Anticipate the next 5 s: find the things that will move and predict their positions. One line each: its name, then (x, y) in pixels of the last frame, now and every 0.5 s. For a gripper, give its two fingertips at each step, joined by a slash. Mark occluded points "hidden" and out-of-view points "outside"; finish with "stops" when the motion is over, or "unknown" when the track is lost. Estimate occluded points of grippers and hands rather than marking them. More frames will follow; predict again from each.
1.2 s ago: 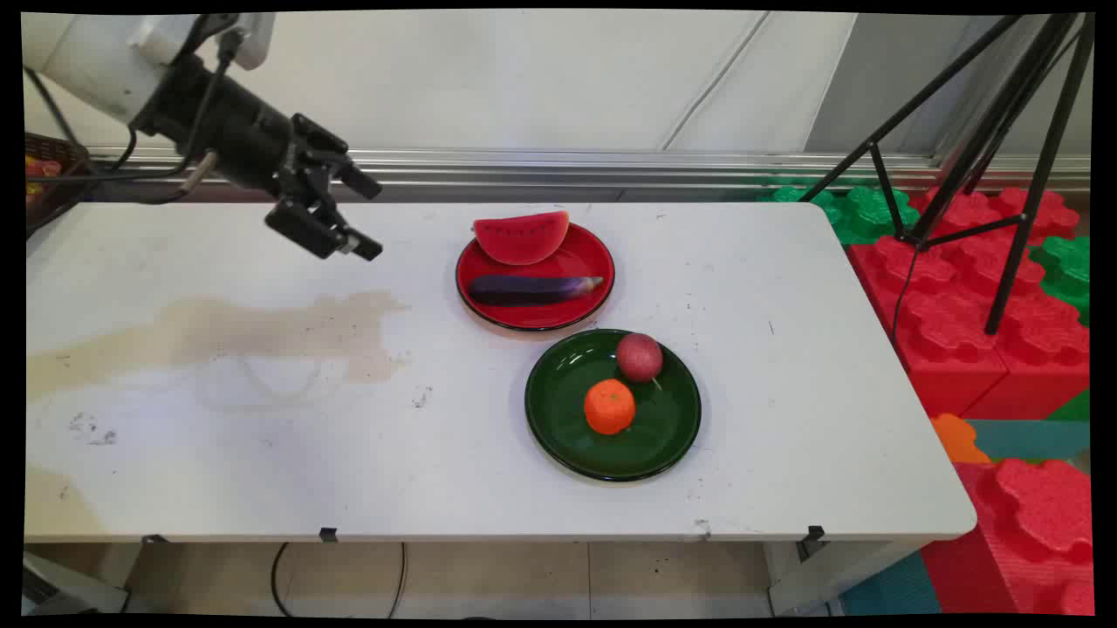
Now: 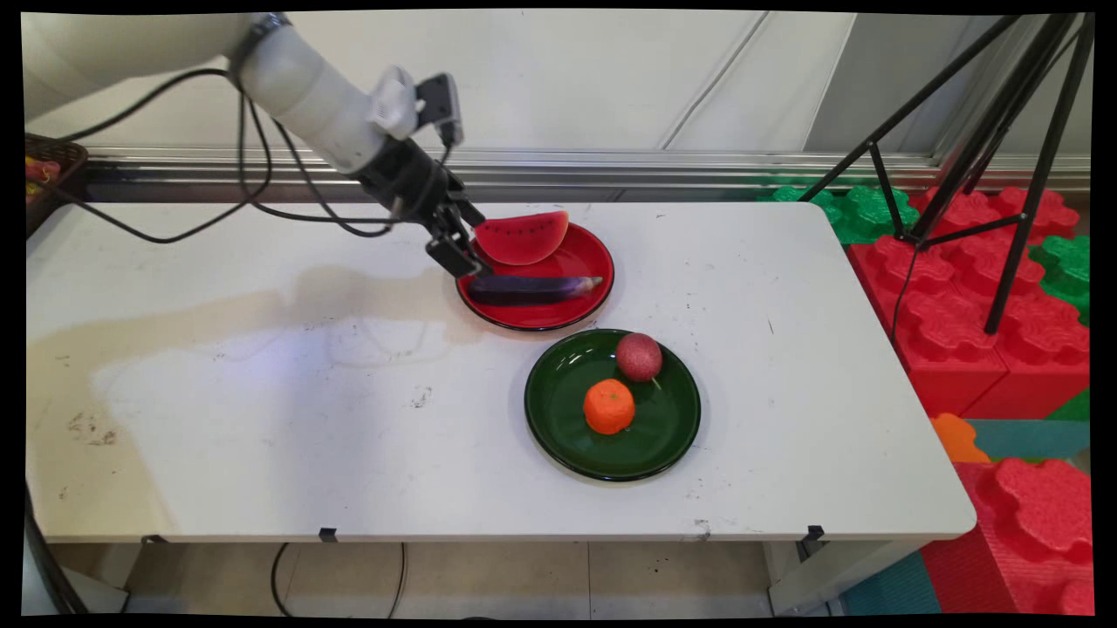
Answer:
purple eggplant: (532, 290) (532, 290) (532, 290) (532, 290) (532, 290) (532, 289) (532, 285) (533, 269) (528, 249) (499, 243) (457, 246)
robot gripper: (483, 274)/(485, 227) (502, 286)/(504, 239) (513, 294)/(515, 249) (518, 304)/(519, 260) (522, 306)/(522, 273) (522, 301)/(522, 282) (522, 296)/(522, 278) (524, 279)/(525, 263) (517, 259)/(519, 243) (486, 253)/(490, 237) (445, 256)/(449, 241)

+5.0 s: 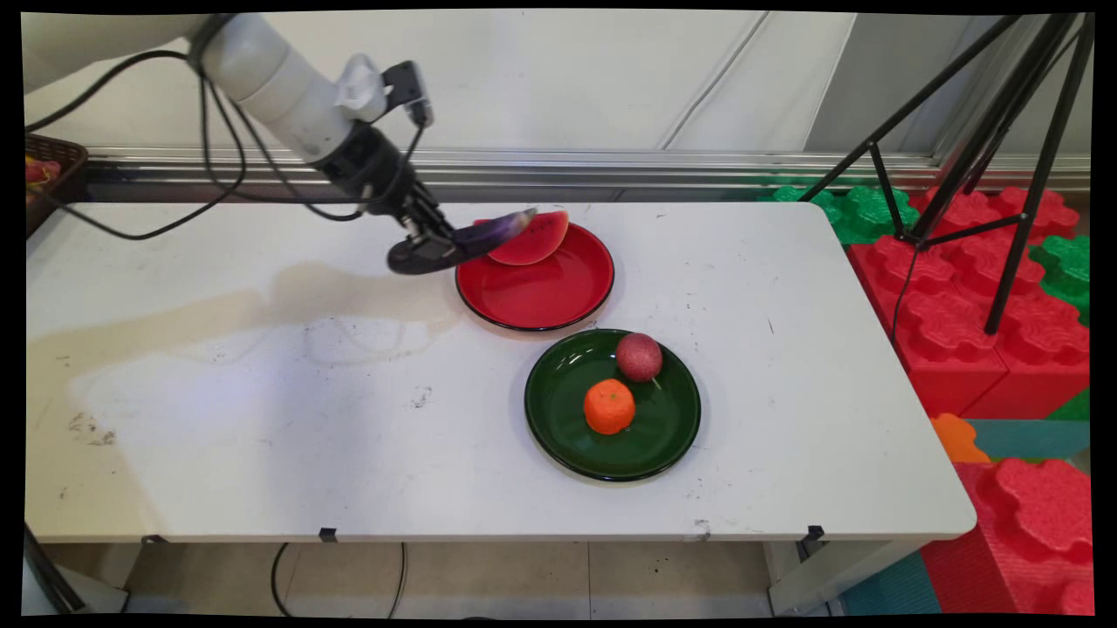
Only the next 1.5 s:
purple eggplant: (457, 246) (402, 274) (375, 298) (363, 316)
robot gripper: (445, 256)/(449, 241) (391, 283)/(395, 267) (368, 307)/(371, 291) (358, 323)/(361, 307)

